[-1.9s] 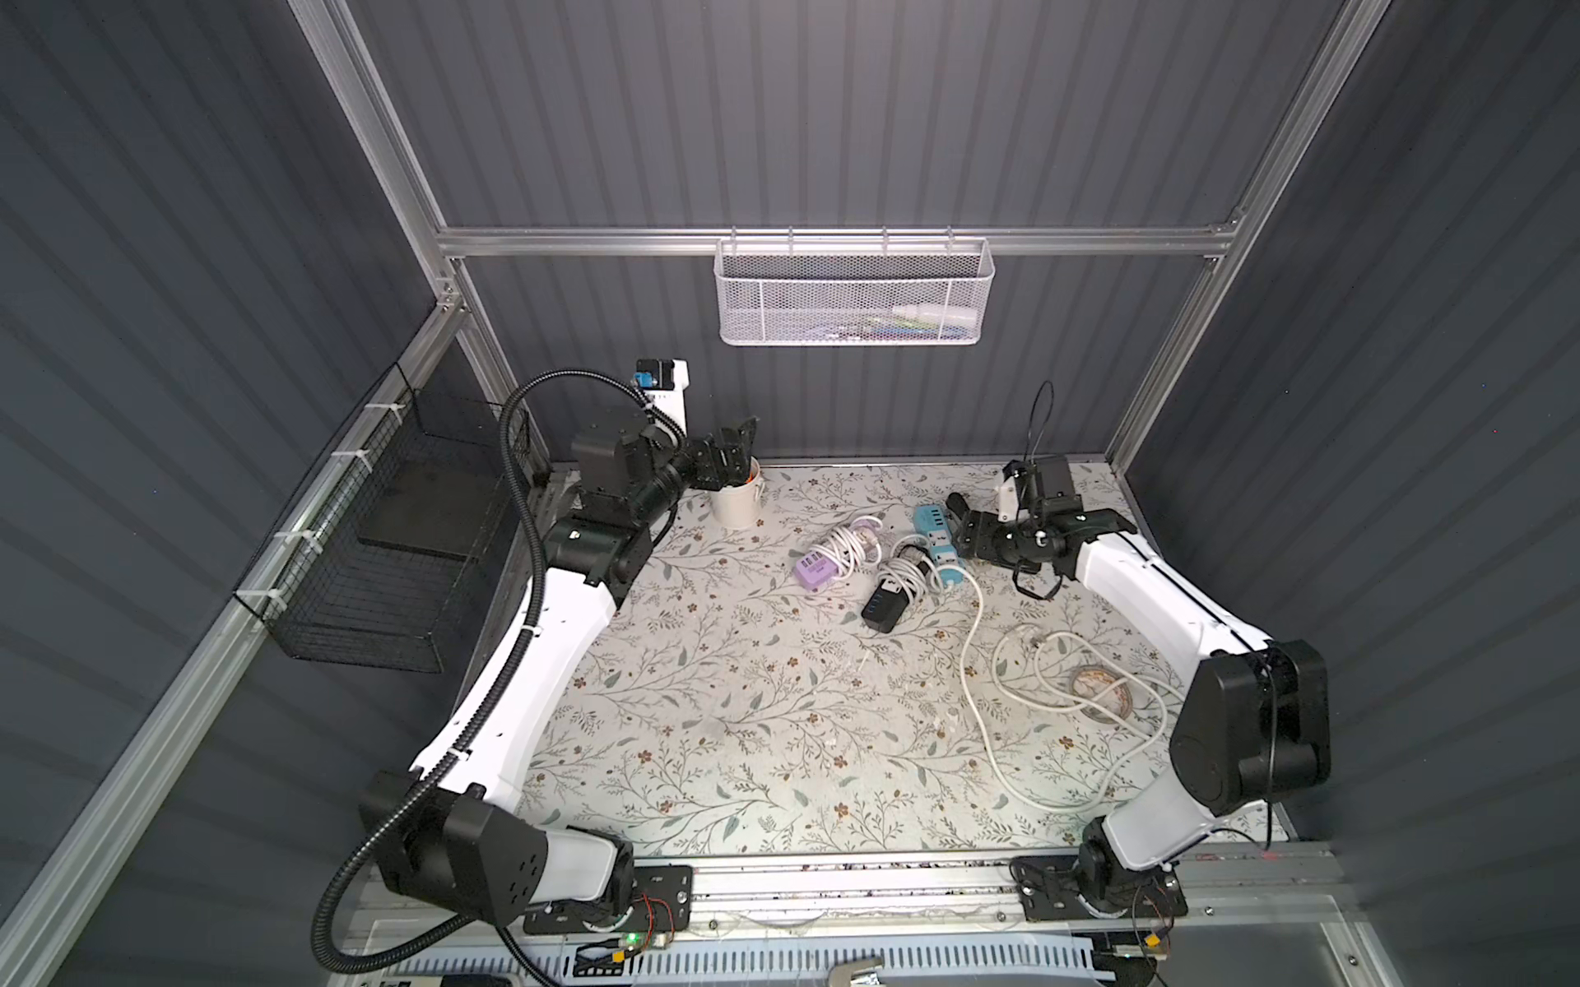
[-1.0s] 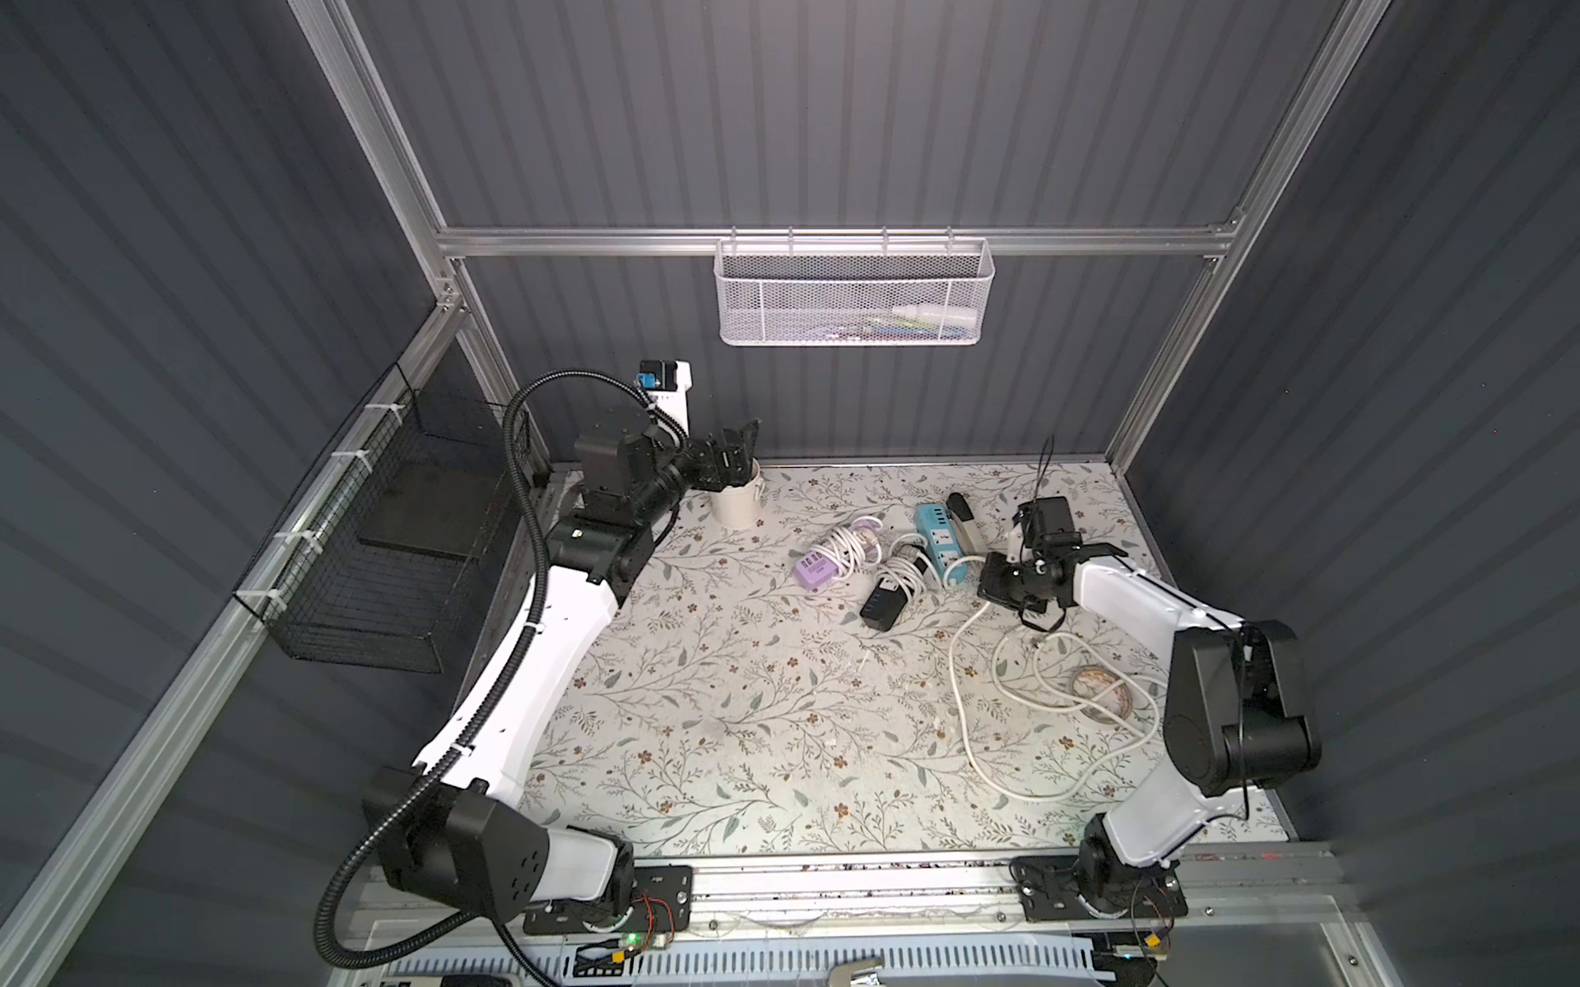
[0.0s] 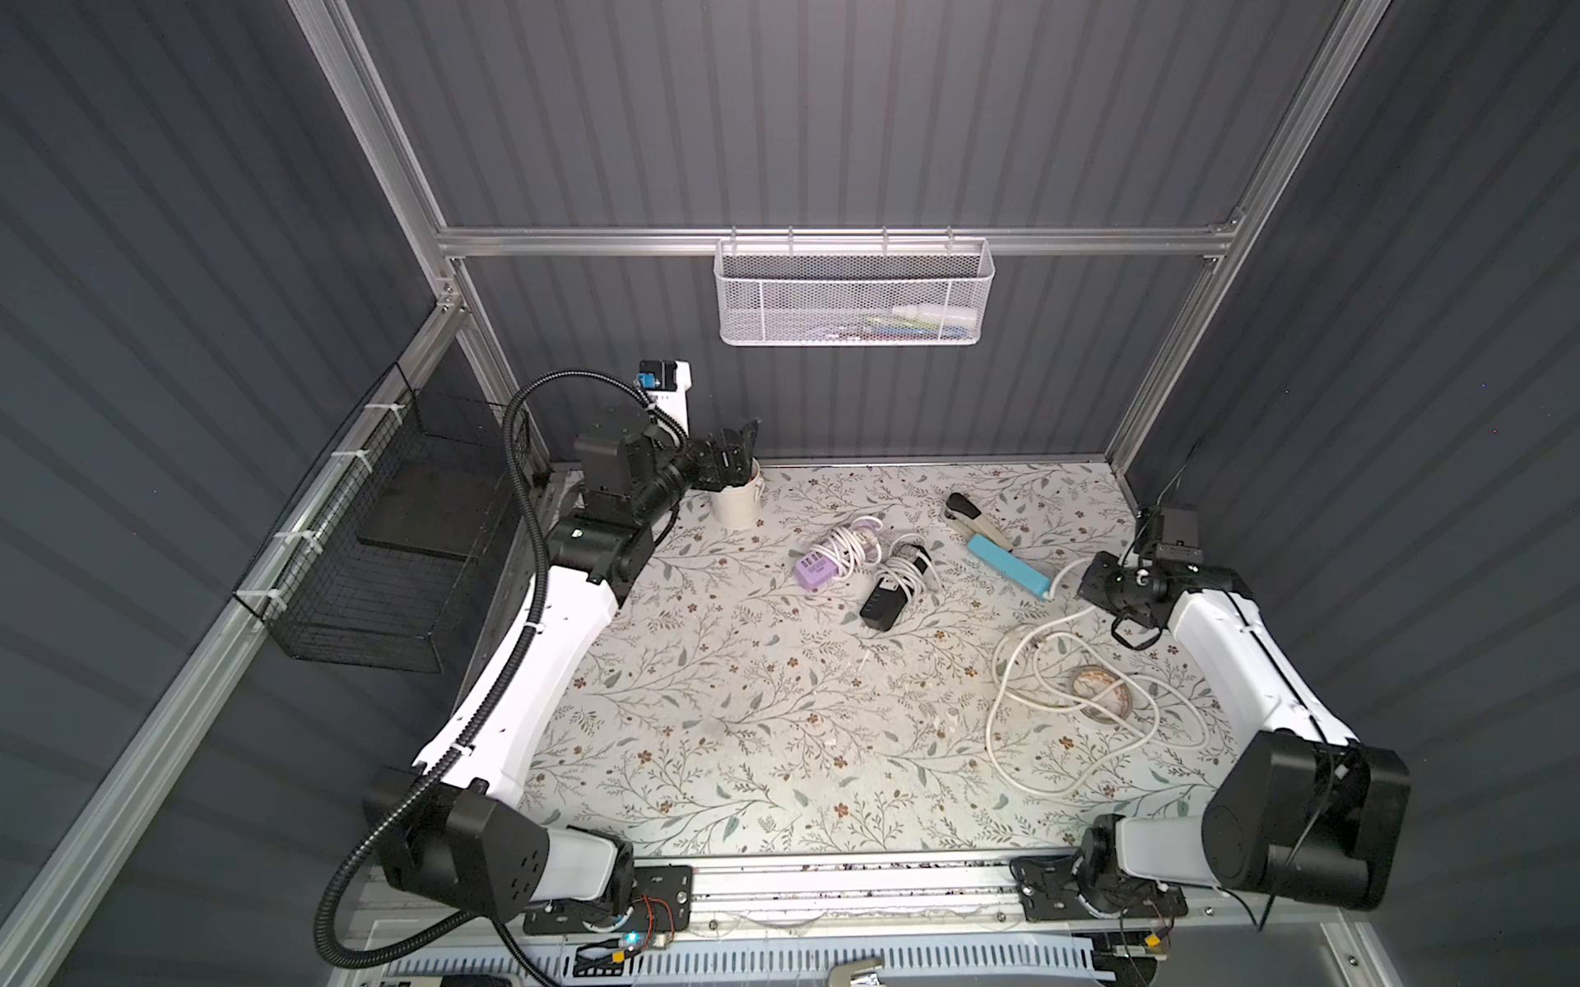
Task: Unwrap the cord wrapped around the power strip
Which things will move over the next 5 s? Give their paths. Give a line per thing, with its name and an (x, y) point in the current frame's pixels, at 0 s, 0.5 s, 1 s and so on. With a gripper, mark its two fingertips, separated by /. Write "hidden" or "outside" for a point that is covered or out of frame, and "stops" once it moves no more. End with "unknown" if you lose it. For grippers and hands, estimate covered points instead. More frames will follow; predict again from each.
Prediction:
black power strip: (896, 587) (896, 587) (896, 587) (896, 587) (896, 587) (896, 587) (897, 583) (901, 577) (931, 471) (872, 454) (866, 447)
white cord of black power strip: (904, 575) (904, 575) (904, 575) (904, 575) (904, 576) (904, 577) (905, 573) (908, 565) (941, 447) (884, 432) (876, 422)
teal power strip: (1007, 565) (963, 560) stops
robot's left gripper: (692, 420)/(756, 426) (692, 420)/(756, 426) (692, 420)/(756, 426) (694, 430)/(756, 435) (694, 433)/(757, 440) (695, 434)/(757, 441) (696, 435)/(758, 441) (704, 438)/(764, 442) (785, 452)/(819, 460) (840, 484)/(864, 498) (836, 474)/(855, 488)
robot's right gripper: (1093, 589)/(1096, 590) (998, 603)/(1026, 611) (974, 547)/(1030, 558) (902, 552)/(947, 568) (898, 552)/(938, 574) (889, 560)/(927, 582) (888, 559)/(910, 573) (897, 543)/(917, 557) (935, 438)/(950, 449) (883, 425)/(894, 433) (873, 417)/(882, 423)

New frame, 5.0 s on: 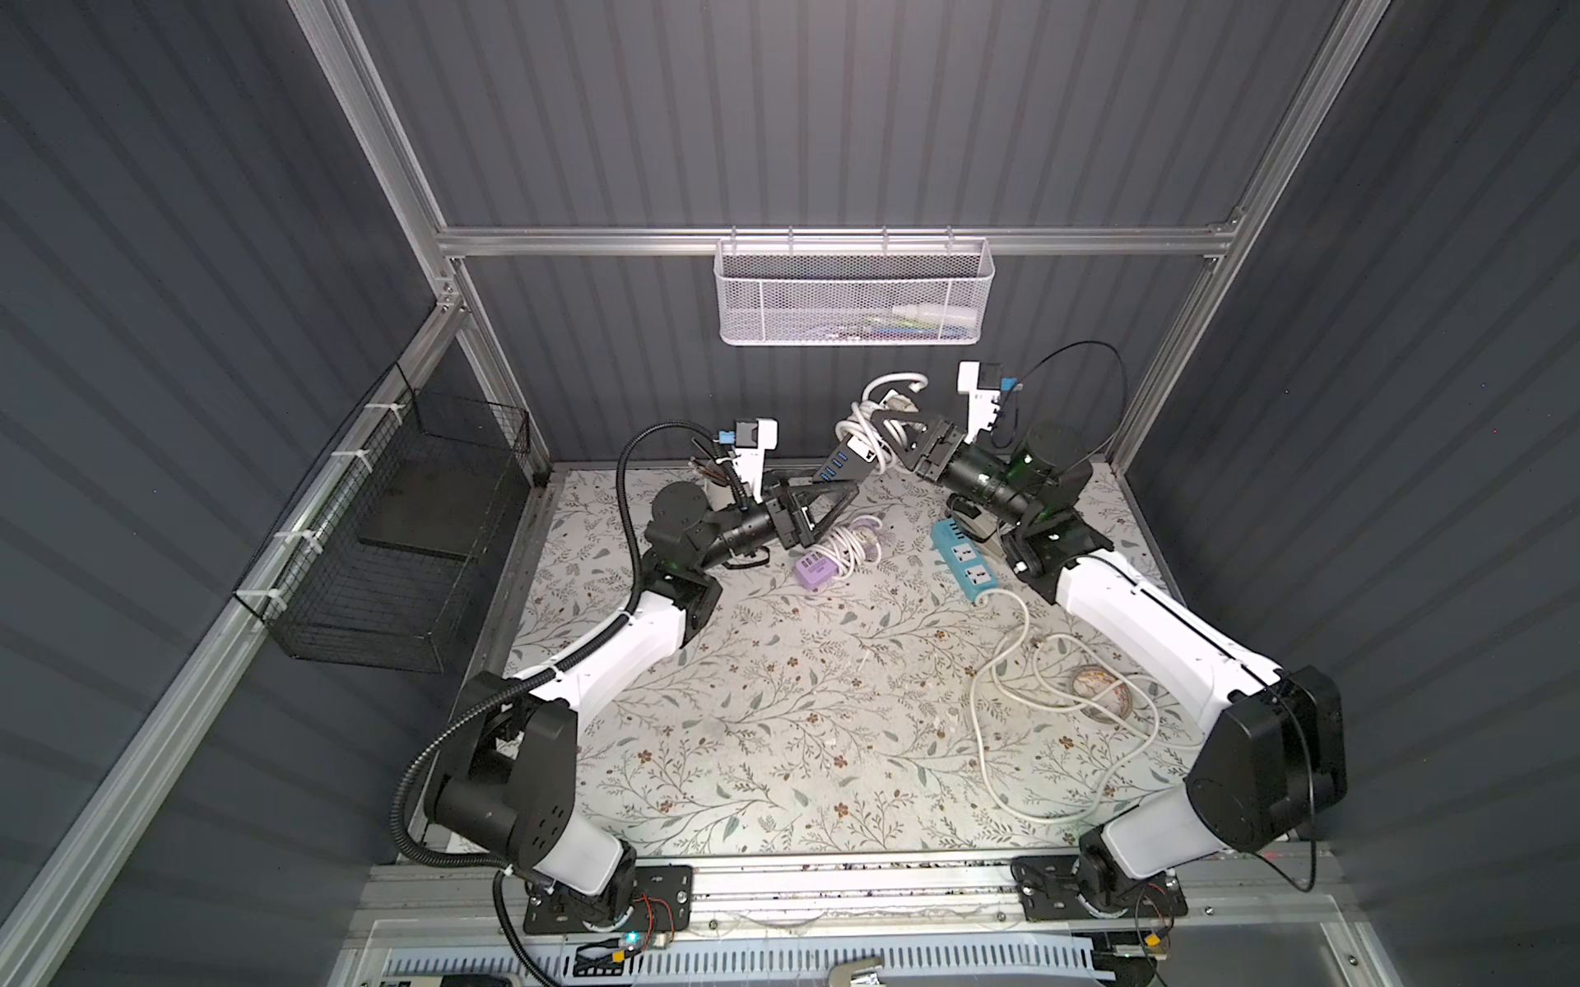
black power strip: (866, 447) (858, 452) (856, 461) (841, 446) (828, 452) (847, 466) (854, 469) stops
white cord of black power strip: (876, 422) (869, 425) (870, 436) (858, 425) (848, 438) (866, 452) stops
robot's left gripper: (836, 474)/(855, 488) (841, 470)/(845, 473) (840, 478)/(848, 481) (821, 451)/(835, 457) (806, 466)/(821, 474) (824, 475)/(837, 483) (831, 480)/(843, 487) (838, 480)/(849, 488) stops
robot's right gripper: (873, 417)/(882, 423) (863, 419)/(871, 421) (871, 432)/(888, 439) (897, 487)/(931, 484) (938, 500)/(981, 485) (915, 490)/(947, 474) (903, 483)/(926, 471) (905, 477)/(917, 470) (905, 477)/(913, 473) (909, 475)/(917, 471) (922, 480)/(929, 476)

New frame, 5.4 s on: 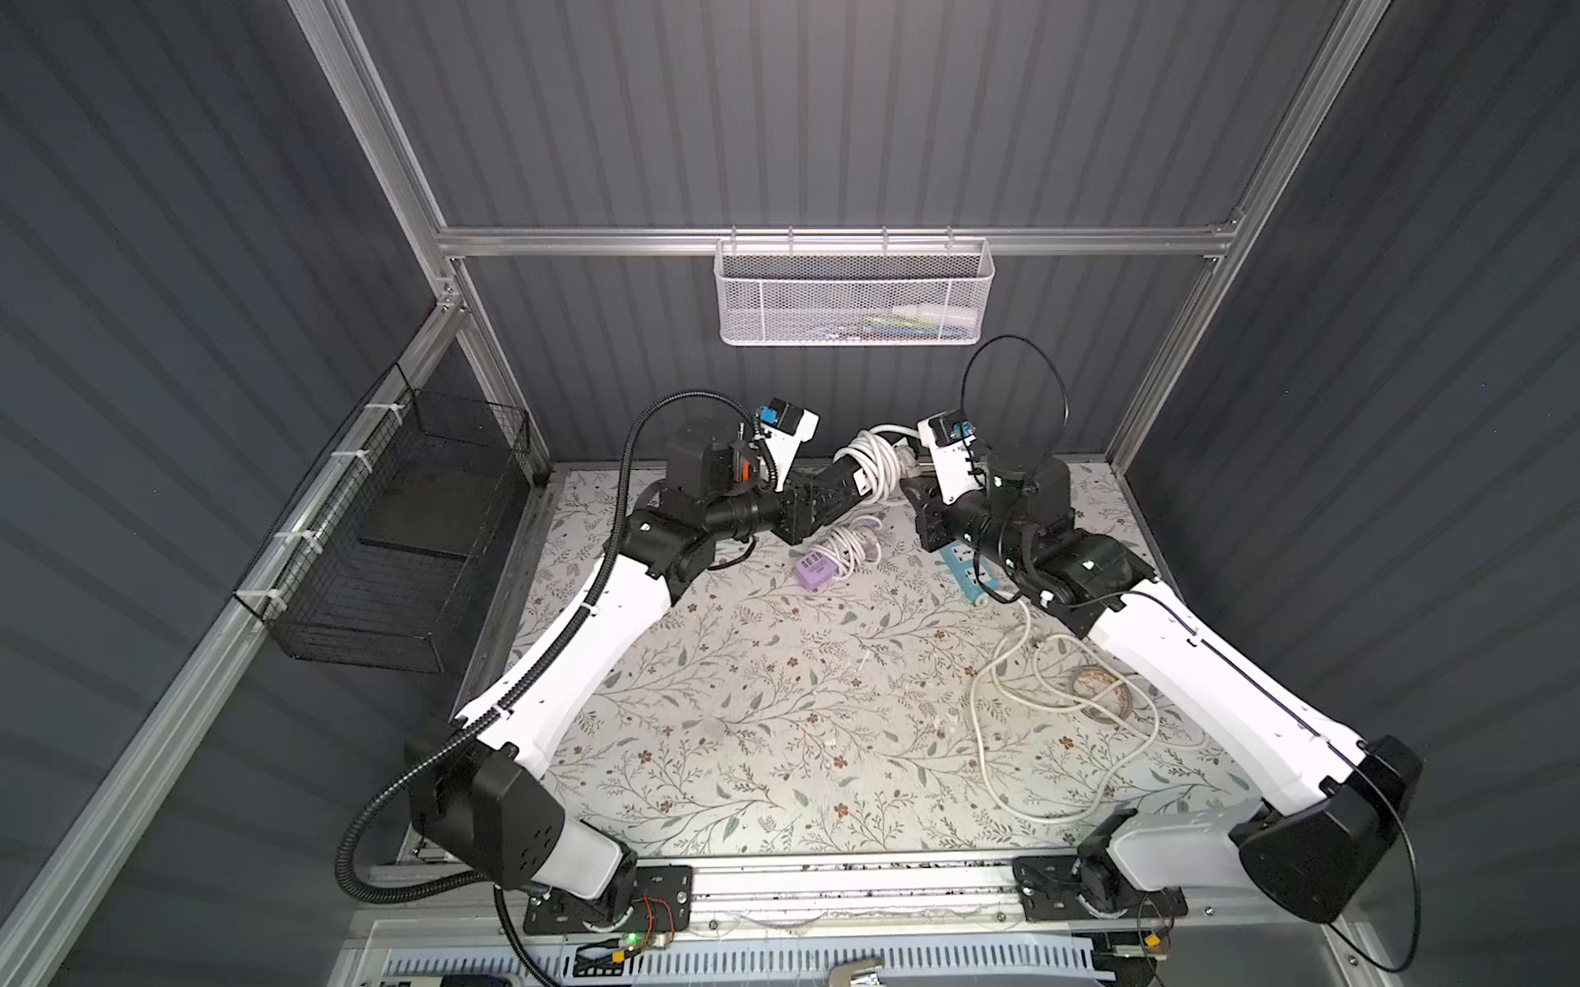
robot's right gripper: (902, 483)/(910, 479) (921, 480)/(928, 476) (899, 481)/(906, 478) (927, 480)/(934, 477) (893, 485)/(900, 482) (926, 482)/(933, 479) (856, 505)/(863, 501) (937, 493)/(943, 491) (947, 435)/(952, 435) (983, 356)/(989, 356) (1017, 494)/(1022, 493)

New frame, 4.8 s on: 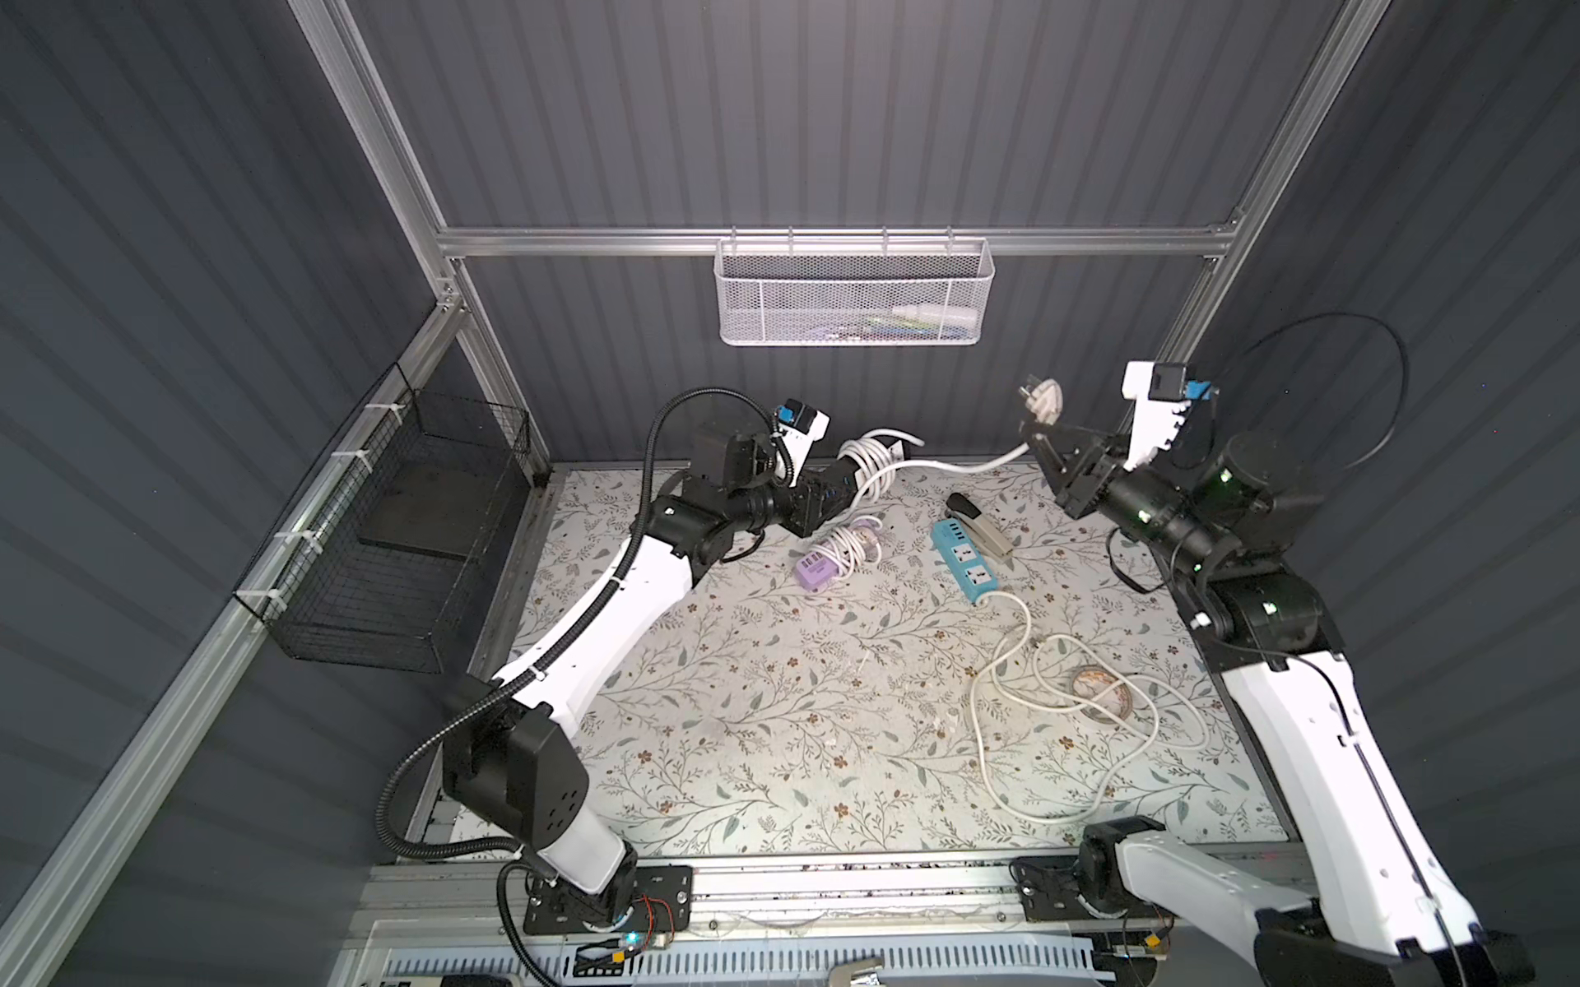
black power strip: (854, 479) (841, 454) (884, 470) (903, 498) (851, 494) (817, 451) (852, 472) (873, 480) stops
white cord of black power strip: (908, 459) (877, 469) (908, 461) (946, 460) (959, 472) (896, 499) (908, 526) (918, 530) stops
robot's left gripper: (832, 482)/(846, 489) (823, 462)/(837, 470) (872, 480)/(882, 489) (887, 509)/(897, 516) (831, 503)/(846, 509) (789, 462)/(807, 469) (829, 484)/(843, 493) (849, 489)/(862, 498) (856, 491)/(868, 501) stops
robot's right gripper: (1027, 429)/(1033, 428) (980, 552)/(985, 553) (963, 474)/(968, 475) (1036, 361)/(1041, 362) (1169, 438)/(1176, 440) (1108, 599)/(1112, 605) (1077, 649)/(1080, 657) (1068, 610)/(1097, 657) (993, 499)/(1009, 516) (890, 495)/(896, 499) (869, 499)/(872, 497)

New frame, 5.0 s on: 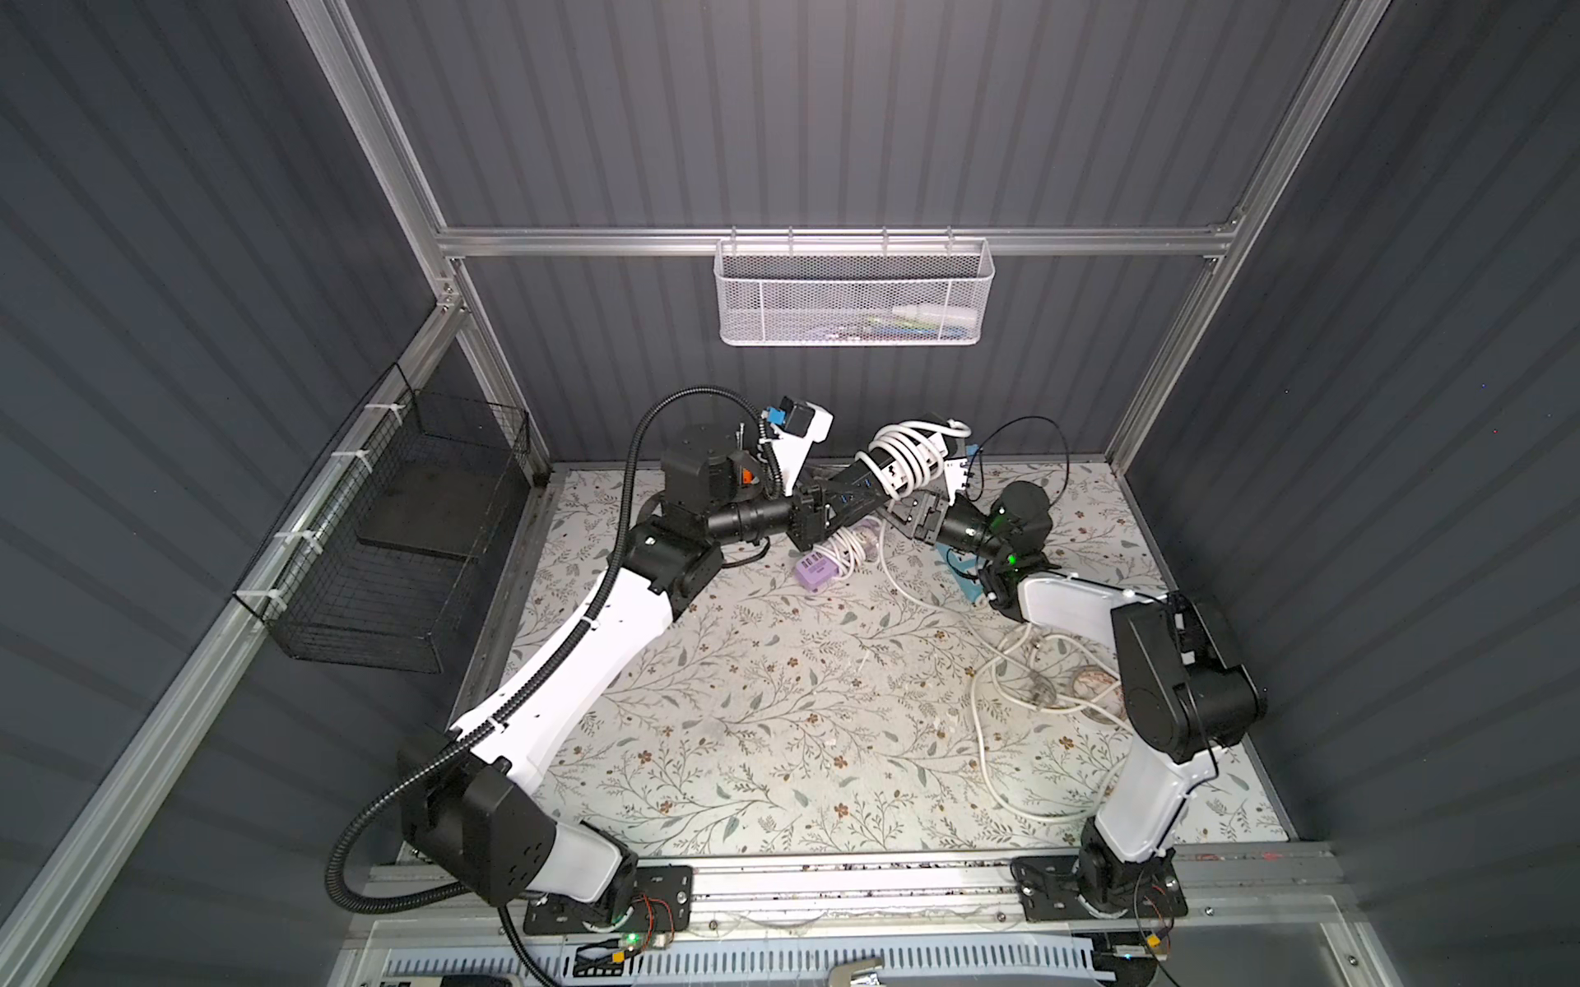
black power strip: (884, 476) (887, 477) (893, 483) (903, 494) (919, 509) (936, 524) (916, 509) (842, 449) (817, 444) (825, 456) (837, 466)
white cord of black power strip: (923, 526) (932, 517) (955, 504) (977, 505) (993, 504) (1010, 502) (1008, 504) (980, 513) (965, 513) (960, 533) (951, 558)
robot's left gripper: (861, 483)/(872, 493) (861, 484)/(871, 494) (876, 496)/(886, 505) (866, 494)/(878, 503) (867, 481)/(878, 491) (916, 513)/(921, 524) (904, 536)/(914, 544) (821, 460)/(837, 469) (790, 458)/(807, 467) (792, 468)/(810, 477) (816, 477)/(831, 487)
robot's right gripper: (869, 499)/(872, 497) (877, 494)/(877, 494) (942, 400)/(943, 400) (988, 479)/(988, 479) (961, 549)/(961, 549) (951, 462)/(952, 463) (1058, 394)/(1059, 394) (1080, 514)/(1081, 515) (1075, 575)/(1076, 576) (1064, 562)/(1065, 563) (1047, 524)/(1082, 552)

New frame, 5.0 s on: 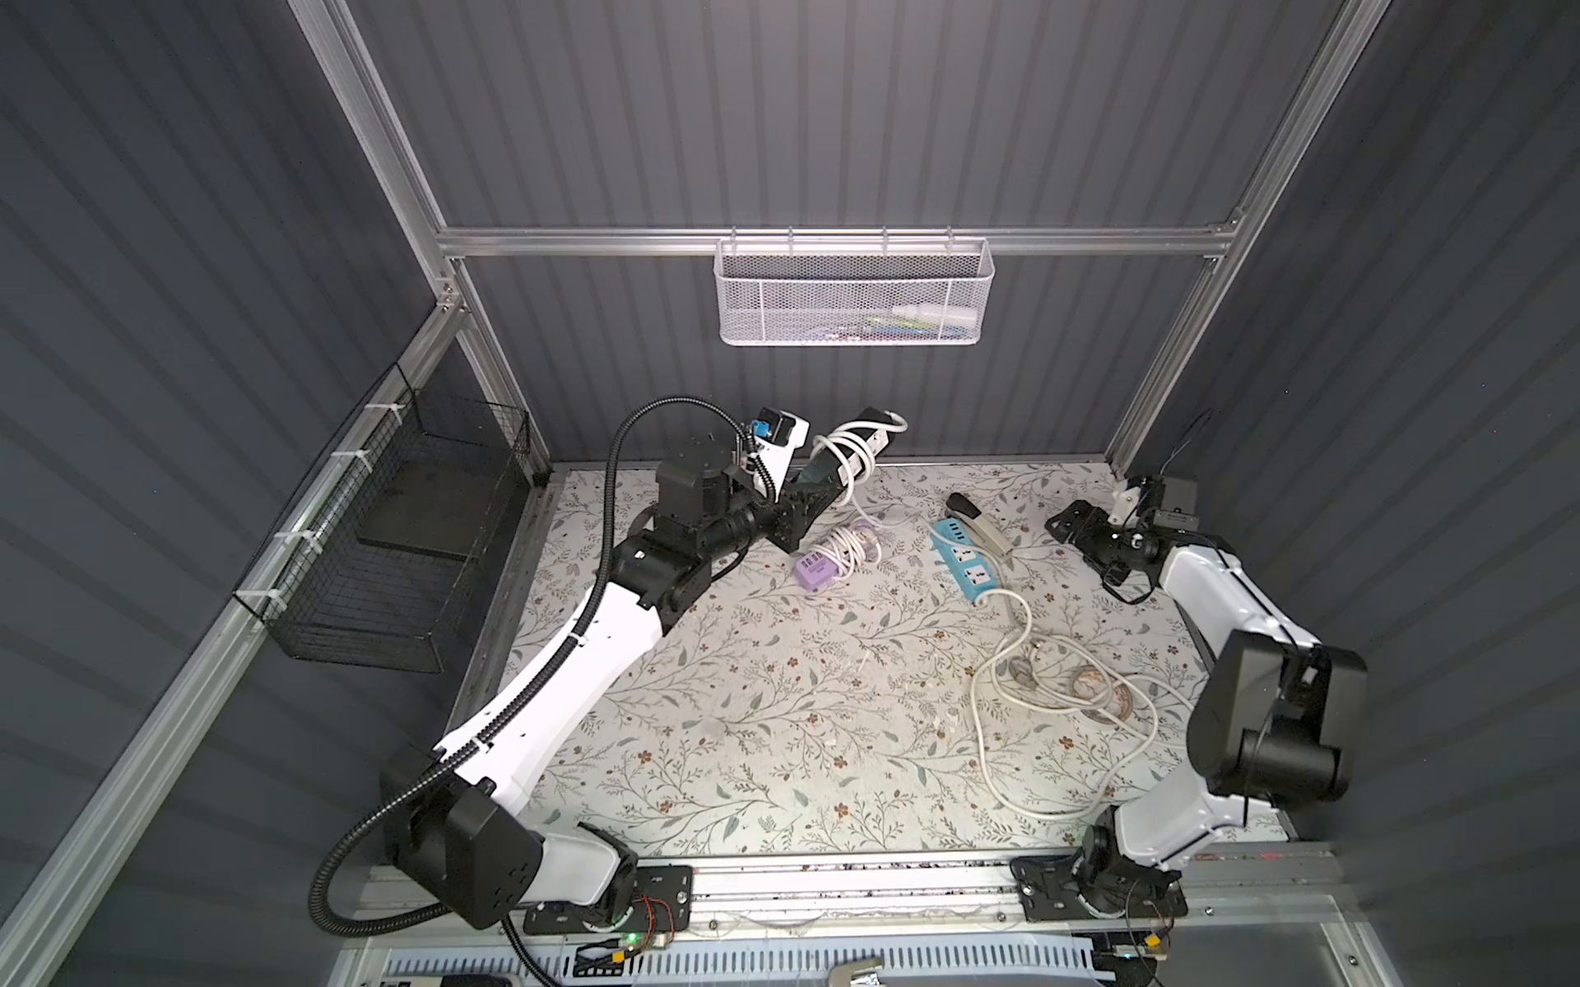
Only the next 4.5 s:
black power strip: (837, 466) (850, 458) (858, 444) (865, 444) (876, 454) (880, 469) (871, 458) (891, 454) (932, 509) (938, 529)
white cord of black power strip: (951, 558) (955, 555) (959, 549) (961, 548) (967, 540) (978, 525) (983, 526) (995, 538) (1028, 542) (1070, 523)
robot's left gripper: (815, 477)/(831, 486) (830, 461)/(845, 470) (836, 458)/(850, 464) (842, 456)/(856, 462) (847, 462)/(860, 467) (863, 485)/(875, 490) (837, 463)/(851, 468) (870, 462)/(881, 470) (917, 518)/(924, 525) (916, 536)/(924, 542)
robot's right gripper: (1047, 524)/(1082, 552) (927, 505)/(961, 501) (846, 510)/(881, 490) (855, 476)/(857, 475) (904, 449)/(905, 448) (966, 389)/(967, 389) (1003, 498)/(1004, 498) (971, 524)/(972, 525) (985, 423)/(986, 423) (1088, 368)/(1089, 369)

